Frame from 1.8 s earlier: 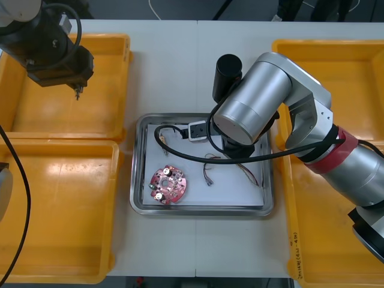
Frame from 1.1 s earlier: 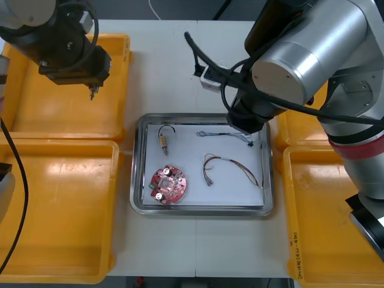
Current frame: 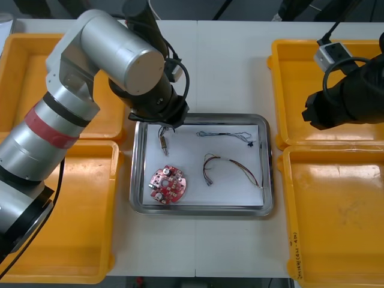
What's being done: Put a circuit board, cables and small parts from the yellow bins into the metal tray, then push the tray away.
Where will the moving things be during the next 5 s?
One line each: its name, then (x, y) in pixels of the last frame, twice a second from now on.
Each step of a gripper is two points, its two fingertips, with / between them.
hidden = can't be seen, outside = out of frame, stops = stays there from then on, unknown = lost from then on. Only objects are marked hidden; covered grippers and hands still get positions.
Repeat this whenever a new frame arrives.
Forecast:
small brass part with black wire: (176, 121) (178, 139) (179, 142) stops
robot's left gripper: (172, 123)/(167, 121) (183, 138)/(178, 137) (185, 143)/(180, 141) (189, 145)/(174, 141) (190, 145)/(173, 140) (177, 136)/(158, 130) (143, 106)/(122, 102) (102, 117)/(81, 115) (67, 131)/(45, 132) (52, 147)/(30, 149) (43, 153)/(20, 156)
robot's right gripper: (304, 117)/(323, 111) (331, 119)/(354, 116) (358, 137)/(382, 136) (364, 159)/outside (368, 170)/outside (370, 173)/outside (360, 170)/(383, 169) (301, 163)/(320, 154) (253, 179)/(268, 163) (232, 205)/(241, 185) (213, 213)/(216, 191)

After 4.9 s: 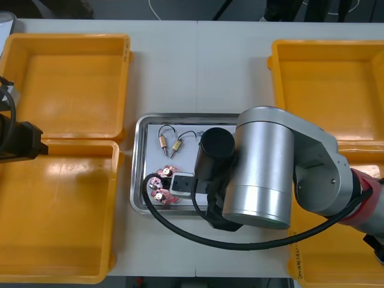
metal tray: (202, 164) (202, 164) (201, 163) (201, 162) (200, 160) (200, 160) (199, 159) (198, 144) (200, 122) (197, 107) (194, 91)
red round circuit board: (168, 185) (168, 185) (167, 183) (166, 181) (165, 179) (165, 179) (165, 177) (165, 163) (168, 143) (165, 128) (163, 113)
small brass part with black wire: (179, 143) (179, 143) (179, 142) (178, 141) (178, 139) (178, 139) (178, 138) (176, 125) (178, 106) (175, 92) (172, 77)
small brass part with black wire: (164, 139) (164, 139) (164, 138) (164, 136) (164, 134) (164, 134) (163, 133) (162, 122) (164, 103) (161, 90) (158, 76)
thin gray cable: (227, 137) (227, 137) (227, 136) (226, 135) (226, 135) (226, 134) (225, 133) (223, 119) (224, 100) (219, 86) (215, 72)
multicolored cable: hidden (230, 169) (229, 168) (228, 167) (228, 166) (227, 166) (227, 165) (227, 149) (228, 129) (224, 114) (221, 98)
robot's right gripper: (218, 214)/(222, 191) (204, 225)/(204, 203) (204, 231)/(203, 210) (201, 224)/(201, 203) (201, 224)/(201, 203) (197, 220)/(197, 200) (198, 210)/(198, 204) (200, 192)/(200, 186) (203, 166)/(203, 161) (204, 146)/(204, 142) (195, 133)/(195, 129)

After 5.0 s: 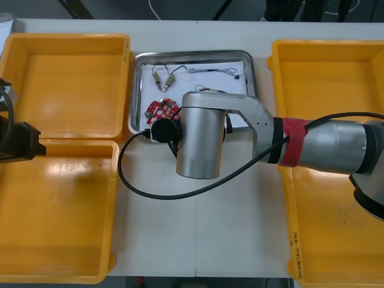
metal tray: (194, 91) (195, 80) (196, 68) (198, 60) (199, 55) stops
red round circuit board: (163, 113) (164, 100) (166, 87) (168, 78) (169, 73) stops
small brass part with black wire: (172, 77) (174, 66) (176, 55) (179, 46) (179, 42) stops
small brass part with black wire: (158, 76) (160, 64) (163, 52) (165, 44) (166, 40) stops
thin gray cable: (215, 72) (216, 62) (218, 51) (220, 43) (220, 38) (220, 38) hidden (220, 38) stops
multicolored cable: (221, 98) (221, 87) (221, 75) (223, 66) (223, 62) hidden hidden (223, 62) stops
robot's right gripper: (195, 133)/(195, 129) (197, 120)/(197, 116) (196, 107)/(196, 102) (199, 98)/(199, 94) (197, 96)/(198, 85) (199, 103)/(201, 85) (201, 114)/(209, 96) (241, 108)/(257, 91) (284, 107)/(305, 100) (346, 130)/(368, 127) (372, 154)/outside

